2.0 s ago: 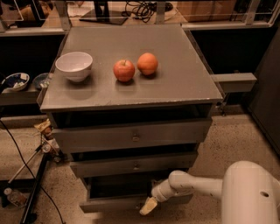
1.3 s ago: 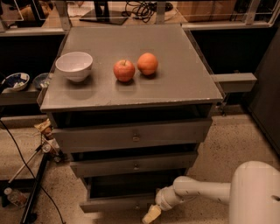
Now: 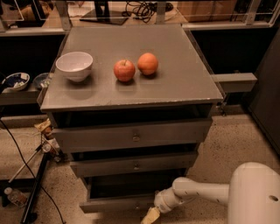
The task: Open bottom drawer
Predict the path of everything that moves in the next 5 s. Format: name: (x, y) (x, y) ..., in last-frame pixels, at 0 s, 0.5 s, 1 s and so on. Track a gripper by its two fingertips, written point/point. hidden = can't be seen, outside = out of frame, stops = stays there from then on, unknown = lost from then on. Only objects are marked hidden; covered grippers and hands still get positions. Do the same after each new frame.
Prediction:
robot gripper: (143, 222)/(156, 194) (143, 222)/(156, 194) (143, 222)/(156, 194) (145, 222)/(157, 196) (151, 222)/(161, 203) (152, 222)/(162, 201) (152, 222)/(163, 200) (152, 222)/(164, 199) (150, 222)/(164, 197) (147, 220)/(161, 190) (146, 219)/(159, 188)

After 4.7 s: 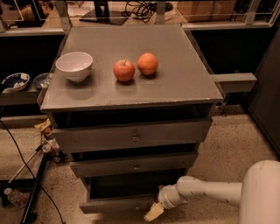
robot gripper: (146, 219)/(159, 188) (145, 220)/(158, 190) (143, 222)/(156, 195) (144, 222)/(157, 194) (147, 220)/(162, 188) (144, 220)/(159, 189) (142, 220)/(156, 189) (143, 222)/(157, 193) stops

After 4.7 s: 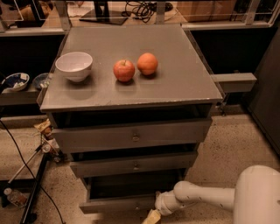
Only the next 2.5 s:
robot gripper: (143, 222)/(157, 193) (143, 222)/(157, 193) (143, 222)/(157, 194) (144, 222)/(157, 195) (150, 222)/(161, 206) (155, 222)/(164, 215)

